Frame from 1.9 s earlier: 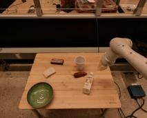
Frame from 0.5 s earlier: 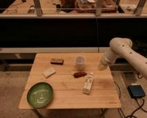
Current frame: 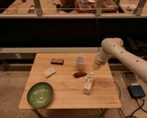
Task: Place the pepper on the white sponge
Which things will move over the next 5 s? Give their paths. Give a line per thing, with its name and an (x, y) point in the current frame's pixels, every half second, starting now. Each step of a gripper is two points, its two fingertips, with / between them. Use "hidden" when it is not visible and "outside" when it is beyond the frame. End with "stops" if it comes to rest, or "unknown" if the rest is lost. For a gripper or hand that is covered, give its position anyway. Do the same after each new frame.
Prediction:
robot's right gripper: (92, 68)/(92, 67) (88, 69)/(88, 68) (83, 69)/(83, 67) (74, 69)/(74, 65) (72, 73)/(72, 64) (74, 74)/(73, 63) (77, 77)/(76, 66) (80, 79)/(78, 68) (80, 79)/(77, 68) (79, 79)/(77, 69) (79, 81)/(76, 70)

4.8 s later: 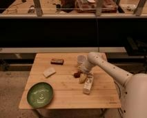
dark red pepper: (80, 75) (80, 75) (79, 73) (77, 70) (70, 68) (62, 66) (54, 65) (50, 65) (51, 68) (54, 70) (59, 71)
robot's right gripper: (79, 80)/(77, 69) (79, 81)/(76, 70) (76, 77)/(75, 71) (74, 74)/(73, 69) (70, 71)/(68, 66) (61, 68)/(59, 63) (51, 67)/(50, 63) (44, 68)/(43, 66) (45, 70)/(44, 67) (49, 72)/(48, 70) (57, 74)/(56, 72)

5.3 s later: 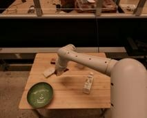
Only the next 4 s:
dark red pepper: (61, 71) (52, 67) (48, 67) (47, 68) (47, 69) (48, 75) (56, 81) stops
robot's right gripper: (57, 74)/(55, 71) (48, 70)/(47, 68) (44, 71)/(43, 69) (45, 73)/(41, 69) (46, 76)/(39, 66) (47, 76)/(39, 66) (48, 75)/(40, 65) (49, 76)/(42, 66) (49, 77)/(41, 67)

